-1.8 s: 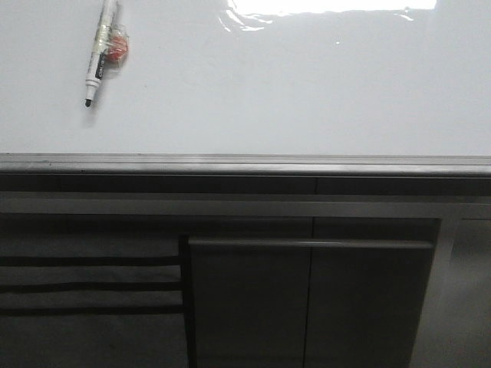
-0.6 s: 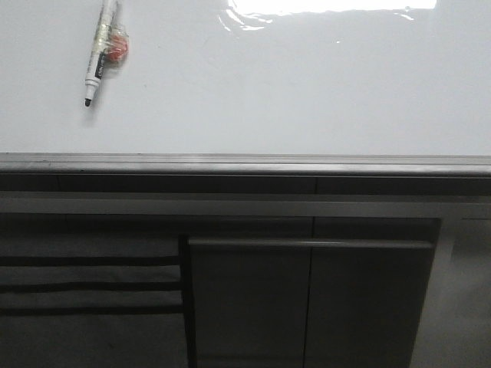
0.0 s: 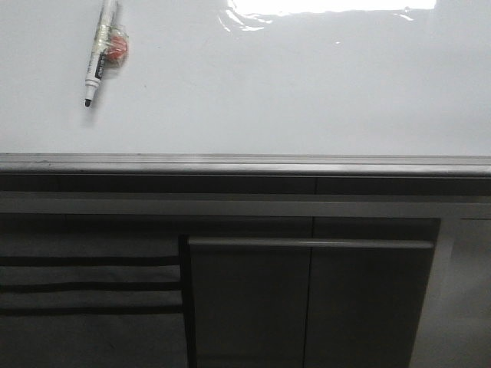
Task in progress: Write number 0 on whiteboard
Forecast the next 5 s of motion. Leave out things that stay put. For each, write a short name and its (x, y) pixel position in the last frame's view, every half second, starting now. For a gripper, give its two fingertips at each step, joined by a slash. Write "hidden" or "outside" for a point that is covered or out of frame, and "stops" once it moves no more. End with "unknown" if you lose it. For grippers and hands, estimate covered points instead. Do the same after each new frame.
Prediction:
white marker with taped red magnet: (104, 48) (104, 48) (104, 48) (104, 49) (104, 49) (148, 85) (192, 121) (235, 107) (251, 90) (249, 91) (332, 8)
robot's left gripper: outside outside outside (73, 55)/(104, 55) (100, 67)/(117, 68) (99, 80)/(105, 82) (130, 136)/(129, 143) (190, 137)/(189, 147) (204, 111)/(204, 120) (205, 102)/(205, 122) outside
robot's right gripper: outside outside outside outside outside outside (438, 65)/(450, 54) (313, 58)/(314, 49) (287, 50)/(291, 40) (288, 46)/(289, 42) outside

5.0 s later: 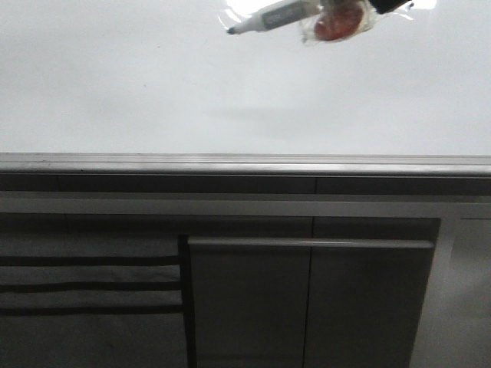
white marker with taped red magnet: (333, 7) (326, 33) (317, 53) (306, 64) (294, 75) (266, 72) (251, 65) (235, 56) (204, 53) (174, 50) (145, 47)
robot's left gripper: outside outside outside outside outside (160, 77)/(175, 113) (196, 94)/(208, 121) (202, 99)/(207, 109) (151, 58)/(158, 61) (121, 66)/(139, 69) (57, 1)/(86, 2)
robot's right gripper: outside outside (337, 79)/(344, 81) (339, 29)/(347, 31) (327, 42)/(331, 42) (303, 37)/(298, 31) (289, 23)/(284, 16) (292, 21)/(287, 11) outside outside outside

